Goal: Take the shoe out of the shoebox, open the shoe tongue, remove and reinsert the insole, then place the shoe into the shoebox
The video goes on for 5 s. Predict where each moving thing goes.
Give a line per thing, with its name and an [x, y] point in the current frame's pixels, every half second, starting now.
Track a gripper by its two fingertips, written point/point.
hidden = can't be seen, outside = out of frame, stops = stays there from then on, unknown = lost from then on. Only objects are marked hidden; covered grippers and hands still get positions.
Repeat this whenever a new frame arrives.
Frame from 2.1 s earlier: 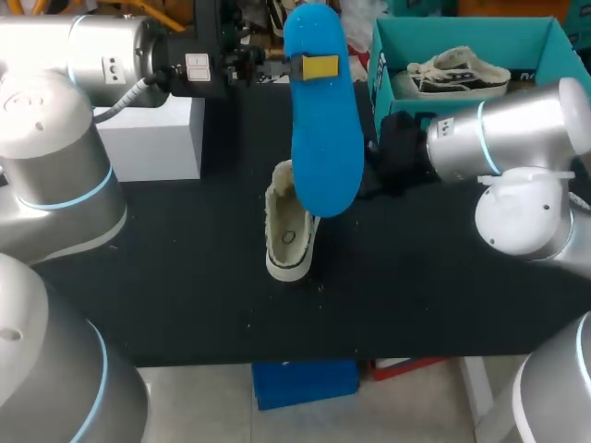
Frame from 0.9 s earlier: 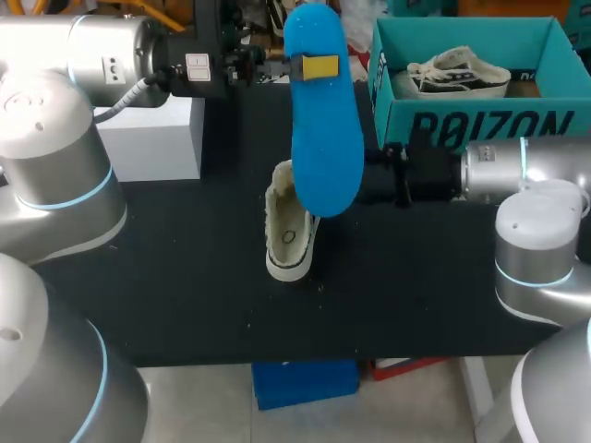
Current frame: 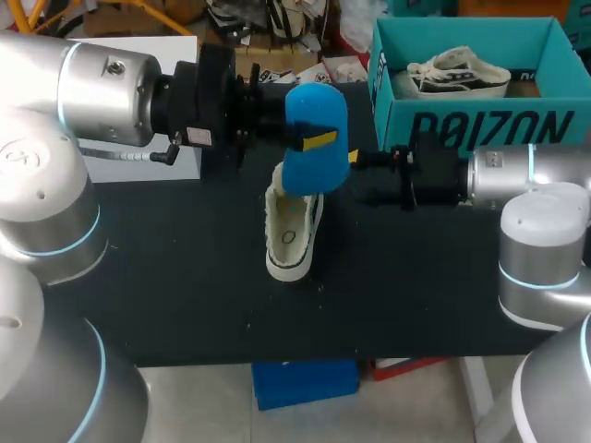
white insole with blue underside: [316, 139] [311, 145] [280, 197] [265, 225] [266, 226] [268, 224] [285, 210] [303, 196] stops
robot's left gripper: [337, 127]/[336, 134] [334, 140]/[333, 147] [292, 212]/[291, 218] [280, 237]/[280, 243] [281, 245]/[281, 251] [281, 257]/[282, 261] [304, 236]/[304, 239] [314, 227]/[314, 230] stops
robot's right gripper: [338, 164]/[348, 193] [338, 164]/[348, 193] [338, 164]/[347, 193] [338, 164]/[348, 193] [338, 164]/[348, 193] [338, 164]/[348, 193] [338, 164]/[348, 193] [338, 164]/[347, 193] [333, 158]/[339, 182] [313, 167]/[321, 192] [299, 173]/[307, 196]

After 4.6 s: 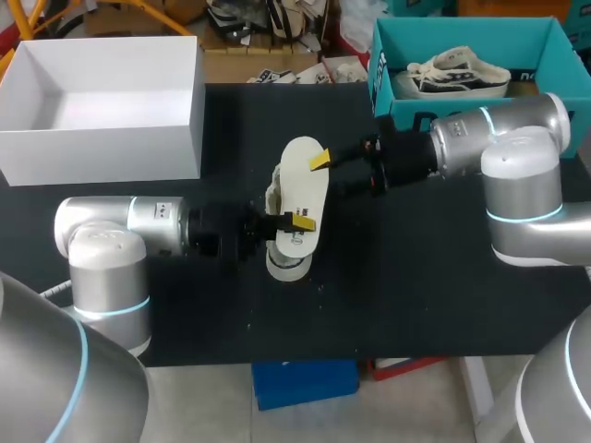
robot's left gripper: [314, 227]/[314, 230] [314, 227]/[314, 230] [313, 227]/[313, 230] [314, 228]/[313, 231] [305, 217]/[295, 234] [296, 206]/[269, 220] [307, 212]/[271, 210] [325, 212]/[283, 214] [328, 212]/[278, 212] [323, 218]/[270, 213] [325, 222]/[272, 218]
robot's right gripper: [309, 167]/[317, 192] [297, 175]/[304, 196] [296, 185]/[298, 196] [298, 190]/[299, 192] stops

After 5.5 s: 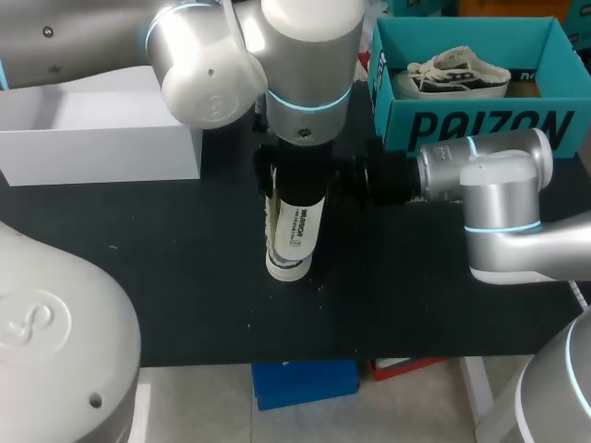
robot's left gripper: [328, 200]/[276, 196] [330, 167]/[280, 166] [329, 142]/[281, 144] [330, 129]/[284, 132] [333, 137]/[285, 140] [332, 167]/[283, 170] [327, 200]/[274, 201] [321, 207]/[269, 211] [304, 200]/[257, 211] [303, 203]/[256, 215] [290, 188]/[253, 216]

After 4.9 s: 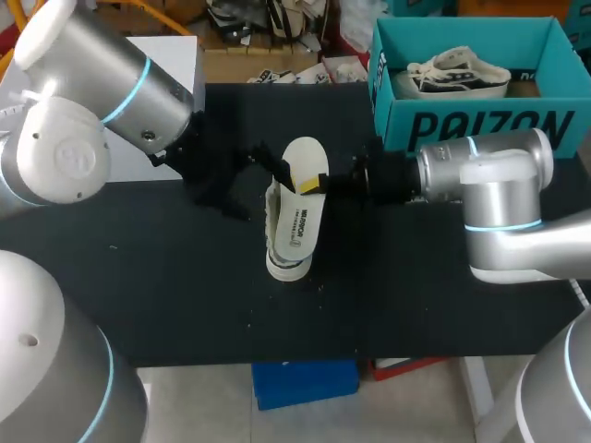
white insole with blue underside: [301, 197] [301, 197] [301, 197] [301, 197] [301, 197] [301, 197] [301, 197] [301, 197] [291, 208] [282, 220] [264, 245]
robot's left gripper: [295, 191]/[256, 216] [273, 186]/[248, 218] [269, 189]/[248, 220] [255, 196]/[246, 228] [271, 198]/[268, 225] [288, 201]/[287, 212] [297, 199]/[296, 208] [302, 201]/[302, 205] [304, 202]/[304, 204] [292, 218]/[291, 220] [263, 246]/[262, 248]
robot's right gripper: [299, 191]/[299, 192] [299, 191]/[299, 192] [298, 191]/[299, 192] [298, 191]/[299, 192] [298, 191]/[299, 192] [298, 191]/[299, 193] [298, 191]/[299, 193] [299, 191]/[299, 193] [299, 190]/[300, 193] [304, 177]/[315, 203] [325, 188]/[343, 218]

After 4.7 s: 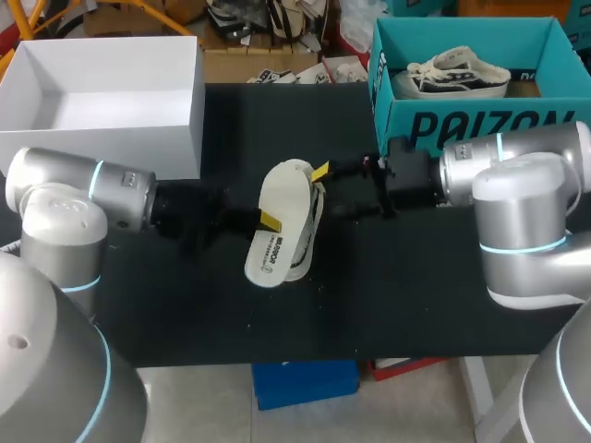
white insole with blue underside: [278, 224] [256, 259] [244, 279] [242, 285] [254, 272] [266, 260] [275, 250] [283, 241] [288, 232] stops
robot's left gripper: [280, 228]/[279, 230] [257, 261]/[256, 263] [241, 288]/[239, 290] [243, 287]/[241, 289] [254, 274]/[252, 276] [267, 262]/[265, 264] [279, 253]/[276, 255] [286, 245]/[284, 247] [292, 236]/[290, 238] [295, 231]/[292, 232] [300, 229]/[284, 241]
robot's right gripper: [312, 179]/[328, 209] [334, 195]/[353, 225] [354, 207]/[376, 238] [360, 210]/[383, 241] stops

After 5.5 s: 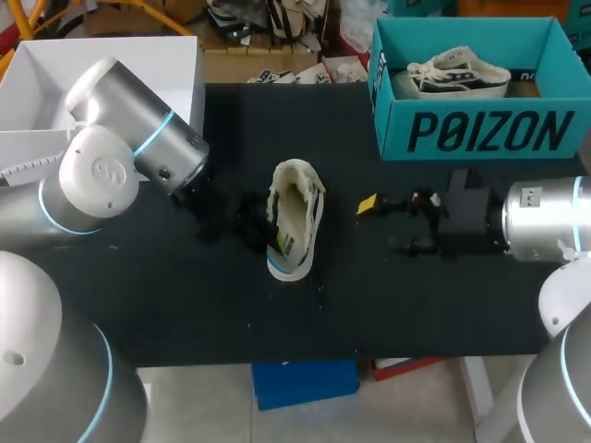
white insole with blue underside: [289, 229] [289, 225] [291, 222] stops
robot's left gripper: [286, 251]/[279, 255] [284, 249]/[281, 251] [289, 241]/[286, 243] [292, 235]/[289, 237] [293, 233]/[290, 236] [298, 229]/[275, 246] [276, 241]/[275, 242] [276, 249]/[276, 249] [285, 252]/[285, 252] [295, 254]/[295, 254] [299, 248]/[299, 248]

